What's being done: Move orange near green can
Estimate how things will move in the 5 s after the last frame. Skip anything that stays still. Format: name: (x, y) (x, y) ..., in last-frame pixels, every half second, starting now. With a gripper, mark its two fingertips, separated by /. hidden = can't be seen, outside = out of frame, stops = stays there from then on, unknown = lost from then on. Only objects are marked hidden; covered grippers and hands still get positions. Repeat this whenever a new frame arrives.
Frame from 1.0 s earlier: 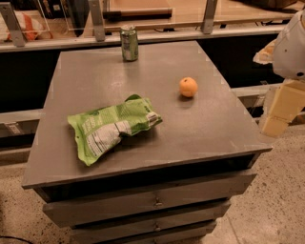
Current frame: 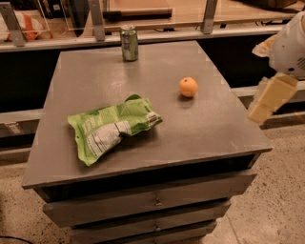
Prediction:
orange: (188, 87) (188, 87) (188, 87) (188, 87) (188, 87) (188, 87) (188, 87) (188, 87) (188, 87) (187, 81) (182, 68)
robot gripper: (252, 121)/(253, 51) (235, 111)/(243, 49) (221, 111)/(234, 56) (216, 107)/(230, 56) (206, 102)/(225, 54) (195, 102)/(214, 60) (189, 104)/(207, 65) (185, 105)/(202, 69) (179, 102)/(193, 72) (178, 90)/(187, 72) (173, 76)/(179, 61)

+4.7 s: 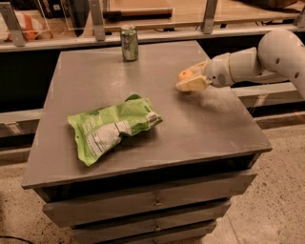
orange: (187, 79) (179, 63) (171, 54) (162, 51) (154, 52) (150, 54) (145, 57) (143, 57) (142, 58) (140, 58) (134, 60)
robot gripper: (177, 86)/(184, 71) (171, 70)/(177, 55) (162, 61)/(169, 47) (153, 57)/(160, 44) (145, 58)/(152, 46) (141, 59)/(148, 48) (135, 61)/(143, 51) (134, 63)/(142, 51) (132, 63)/(140, 52) (130, 64)/(141, 51) (130, 64)/(152, 40)

